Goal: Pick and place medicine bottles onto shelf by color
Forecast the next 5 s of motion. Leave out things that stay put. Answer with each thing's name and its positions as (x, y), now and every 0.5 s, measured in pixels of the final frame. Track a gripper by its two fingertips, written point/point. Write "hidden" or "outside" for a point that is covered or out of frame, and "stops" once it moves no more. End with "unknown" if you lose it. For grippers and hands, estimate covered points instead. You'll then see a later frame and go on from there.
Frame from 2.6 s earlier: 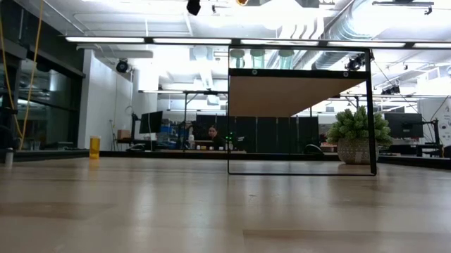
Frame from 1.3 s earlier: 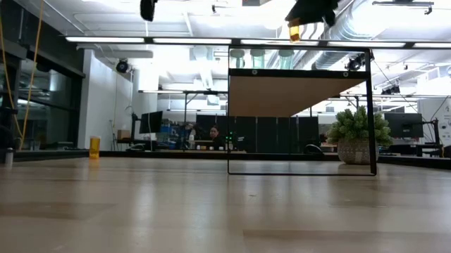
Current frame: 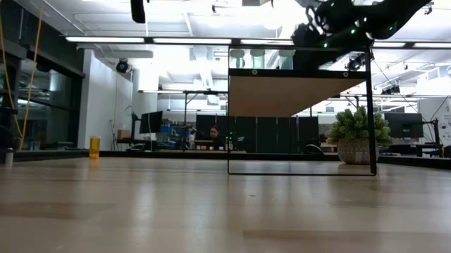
robot's left gripper: outside outside outside outside outside outside outside outside outside (162, 9)/(164, 5) (114, 87)/(126, 87)
robot's right gripper: (273, 71)/(276, 73) (272, 85)/(274, 86) (272, 88)/(274, 89) (272, 78)/(277, 82) (288, 13)/(289, 27) outside outside outside outside outside outside

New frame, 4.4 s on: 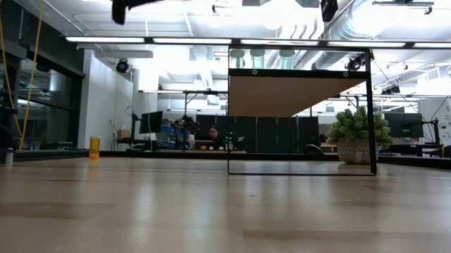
orange pill bottle: (94, 147) (94, 147) (94, 147) (94, 147) (94, 147) (94, 147) (95, 147) (109, 135) (137, 109) (165, 84) hidden
robot's left gripper: outside (124, 72)/(134, 71) (102, 114)/(113, 120) (98, 125)/(112, 131) (79, 122)/(99, 126) (87, 138)/(107, 138) (86, 141)/(105, 143) (92, 144)/(104, 145) (100, 138)/(108, 139) (162, 88)/(168, 85) (233, 33)/(236, 28)

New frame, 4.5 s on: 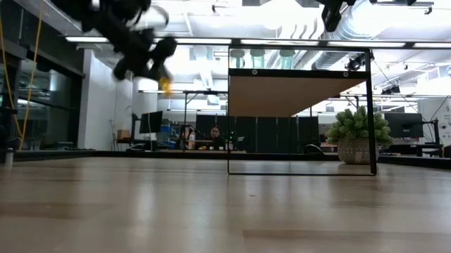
robot's left gripper: (162, 88)/(168, 85) (233, 33)/(236, 28) (255, 59)/(258, 56) (262, 81)/(265, 78) (262, 84)/(265, 82) (261, 85)/(264, 83) (265, 90)/(268, 88) (264, 90)/(270, 86) (264, 77)/(272, 70) (263, 25)/(269, 10) outside

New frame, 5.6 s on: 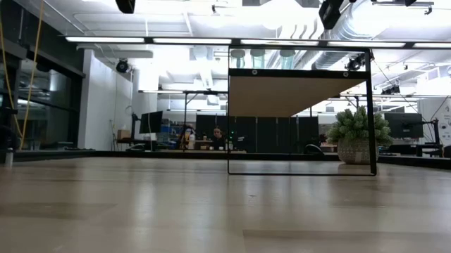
robot's left gripper: outside (136, 5)/outside outside outside outside outside outside outside outside outside outside

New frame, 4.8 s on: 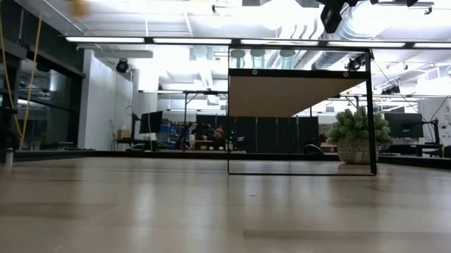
orange pill bottle: (79, 6) (193, 27) (225, 78) hidden hidden hidden hidden hidden hidden hidden hidden
robot's left gripper: outside (187, 23)/(189, 20) (222, 74)/(225, 71) (237, 82)/(241, 80) (236, 82)/(240, 80) (237, 86)/(241, 84) (237, 86)/(241, 84) (240, 85)/(247, 81) (241, 85)/(250, 79) (246, 58)/(255, 49) outside
robot's right gripper: outside outside outside outside outside outside outside outside outside outside (297, 2)/(297, 2)

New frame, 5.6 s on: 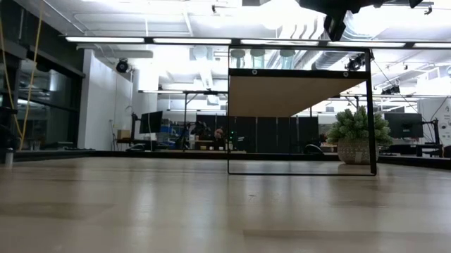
robot's left gripper: outside outside outside (115, 48)/(115, 48) (113, 52)/(113, 52) stops
robot's right gripper: (300, 5)/(300, 5) (299, 0)/(299, 0) (301, 2)/(301, 2) (302, 2)/(302, 2) outside outside (376, 15)/(376, 15) (360, 55)/(360, 55) stops

